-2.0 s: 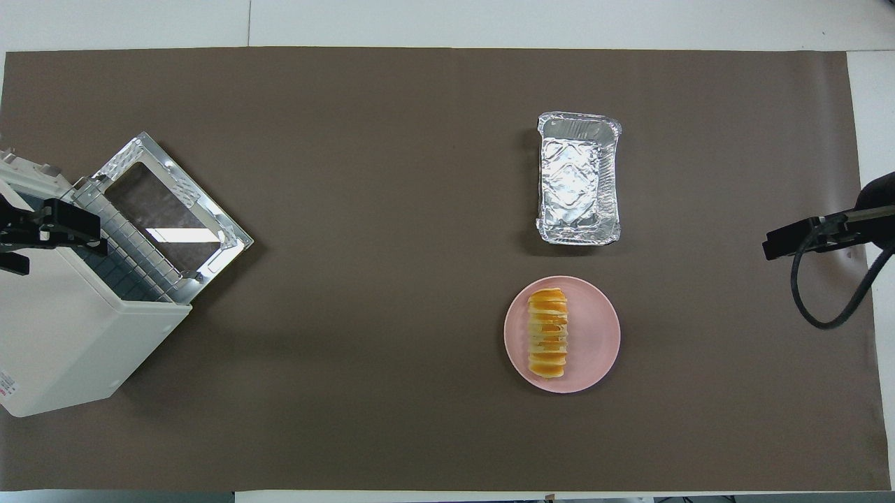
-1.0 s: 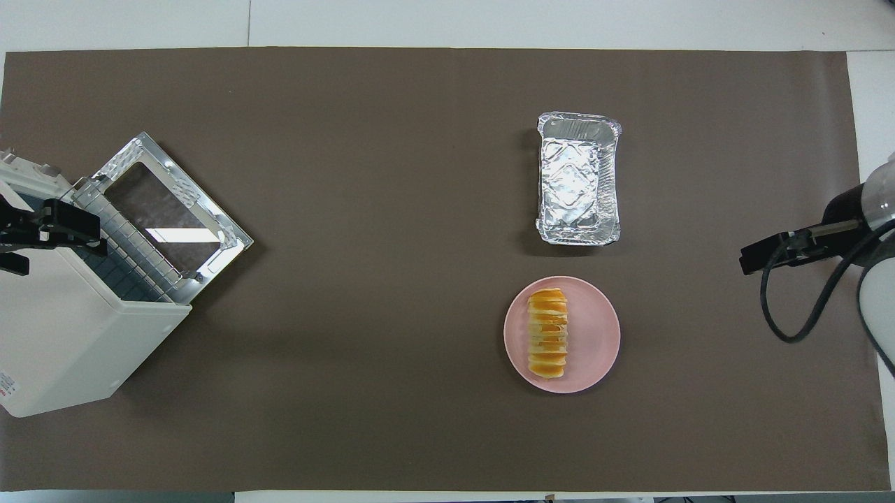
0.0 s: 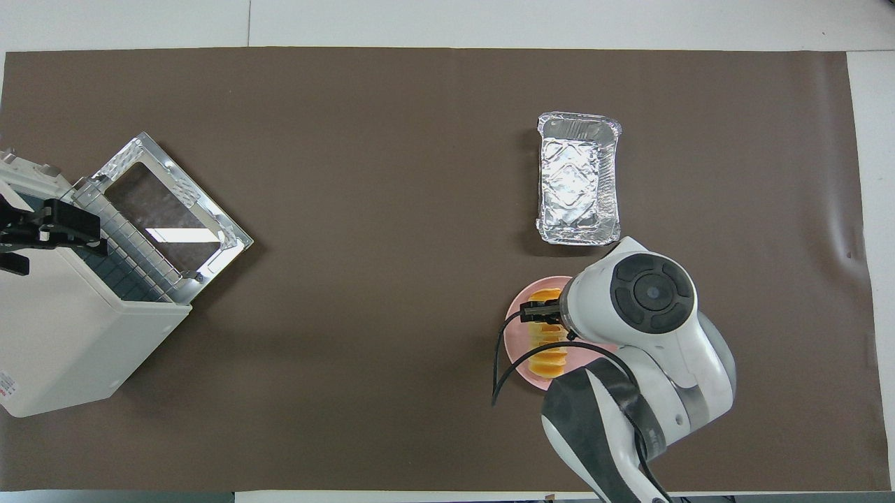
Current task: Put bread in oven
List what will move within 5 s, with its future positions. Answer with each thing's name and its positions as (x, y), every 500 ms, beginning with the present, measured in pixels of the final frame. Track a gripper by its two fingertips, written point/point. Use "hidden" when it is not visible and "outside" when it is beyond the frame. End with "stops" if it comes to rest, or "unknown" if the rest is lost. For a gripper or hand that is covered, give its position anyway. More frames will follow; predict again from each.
golden ridged bread loaf: (548, 333) (548, 333) (548, 333) (549, 329) (559, 295) (577, 225) (579, 184) (578, 173) stops
robot's right gripper: (594, 311)/(539, 313) (587, 314)/(536, 315) (572, 321)/(523, 322) (556, 318)/(537, 318) (562, 279)/(553, 279) (592, 204)/(583, 204) (590, 170)/(582, 170) (584, 159)/(577, 159) (589, 156)/(564, 158) (608, 153)/(559, 156) (639, 151)/(588, 153)

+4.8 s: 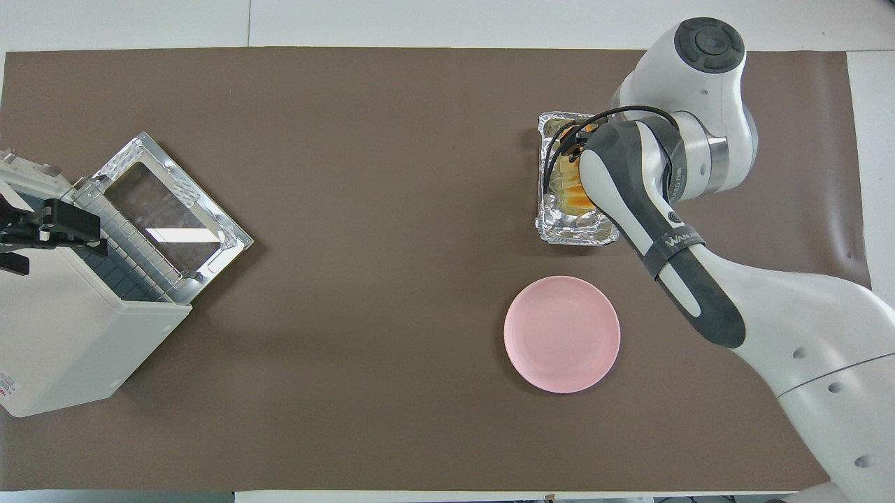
golden ridged bread loaf: (579, 169) (579, 169) (583, 169) (581, 171) (577, 166) (491, 171) (412, 194) (384, 211) (378, 219) stops
aluminium foil tray: (579, 179) (579, 179) (580, 179) (579, 181) (573, 179) (481, 182) (398, 207) (372, 223) (367, 232) stops
robot's left gripper: (97, 247)/(23, 265) (97, 247)/(23, 265) (97, 247)/(23, 265) (97, 247)/(23, 265) (97, 247)/(23, 265) (97, 247)/(23, 265) (97, 247)/(23, 265) (97, 247)/(23, 265) (97, 247)/(23, 265) (108, 237)/(34, 253) (247, 200)/(179, 207)
robot's right gripper: (629, 152)/(578, 154) (642, 164)/(592, 168) (628, 171)/(597, 175) (610, 173)/(609, 174) (609, 168)/(608, 168) (537, 167)/(536, 167) (425, 207)/(424, 207) (411, 216)/(410, 216) (409, 226)/(405, 226) (448, 208)/(402, 203) (580, 173)/(520, 158)

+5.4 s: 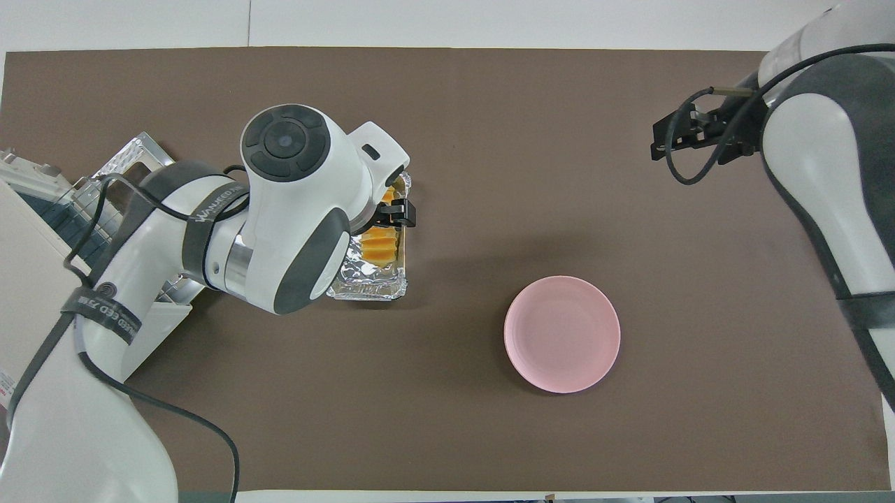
golden ridged bread loaf: (378, 221) (378, 221) (378, 221) (377, 222) (351, 200) (238, 162) (159, 174) (117, 197) (112, 207) (114, 214) (102, 220)
aluminium foil tray: (366, 233) (366, 233) (366, 233) (367, 234) (343, 213) (226, 171) (146, 184) (107, 208) (105, 218) (110, 225) (97, 228)
robot's left gripper: (393, 221)/(336, 222) (419, 250)/(368, 251) (424, 254)/(388, 256) (412, 252)/(398, 253) (390, 240)/(389, 240) (272, 165)/(271, 165) (181, 179)/(180, 179) (151, 194)/(149, 195) (136, 211)/(134, 212) (160, 204)/(159, 205) (142, 213)/(141, 213)
robot's right gripper: (715, 156)/(654, 152) (814, 162)/(747, 172) (844, 230)/(771, 241) stops

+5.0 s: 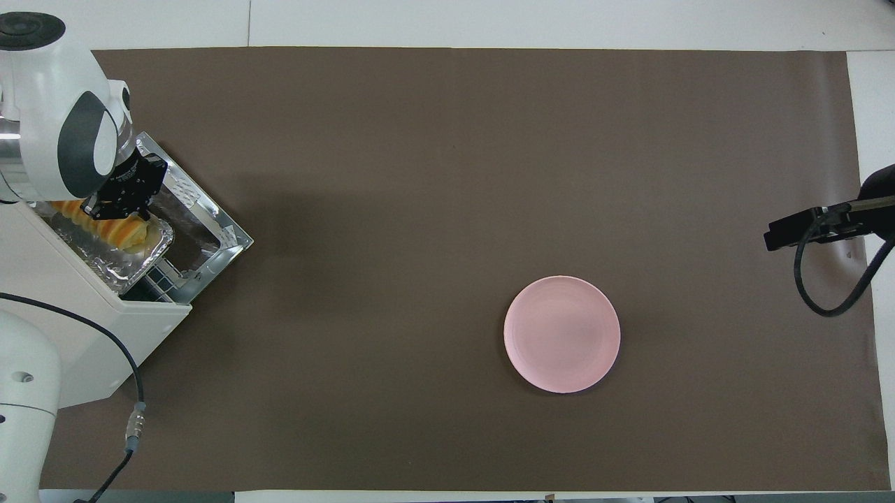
golden ridged bread loaf: (102, 219) (91, 223) (87, 229) (86, 233) stops
aluminium foil tray: (98, 228) (87, 230) (83, 235) (81, 238) stops
robot's left gripper: (143, 212)/(142, 213) (131, 215)/(130, 216) (125, 225)/(124, 226) (122, 232)/(121, 233) (122, 240)/(121, 240) (120, 240)/(118, 241) (140, 219)/(100, 243) (120, 187)/(56, 213) (71, 205)/outside (40, 237)/outside (69, 243)/outside

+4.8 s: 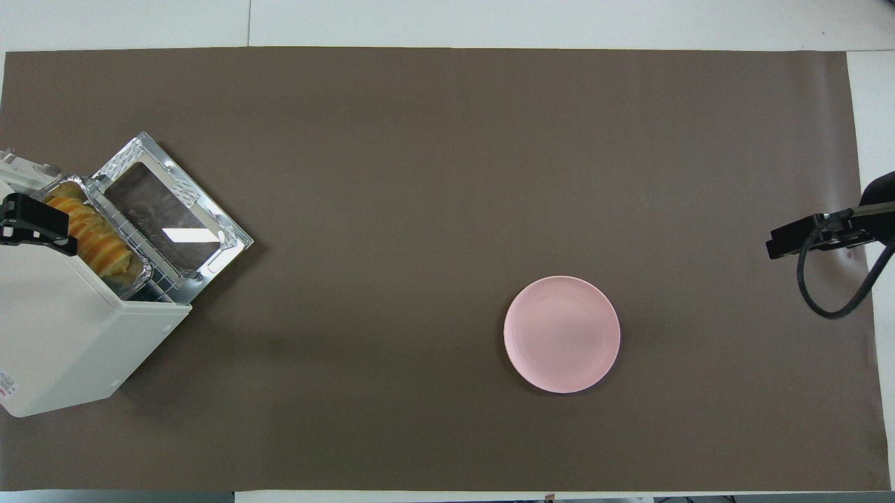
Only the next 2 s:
robot's left gripper: (66, 246)/outside (70, 241)/outside (66, 241)/outside (87, 234)/(12, 247) (93, 226)/(17, 238)

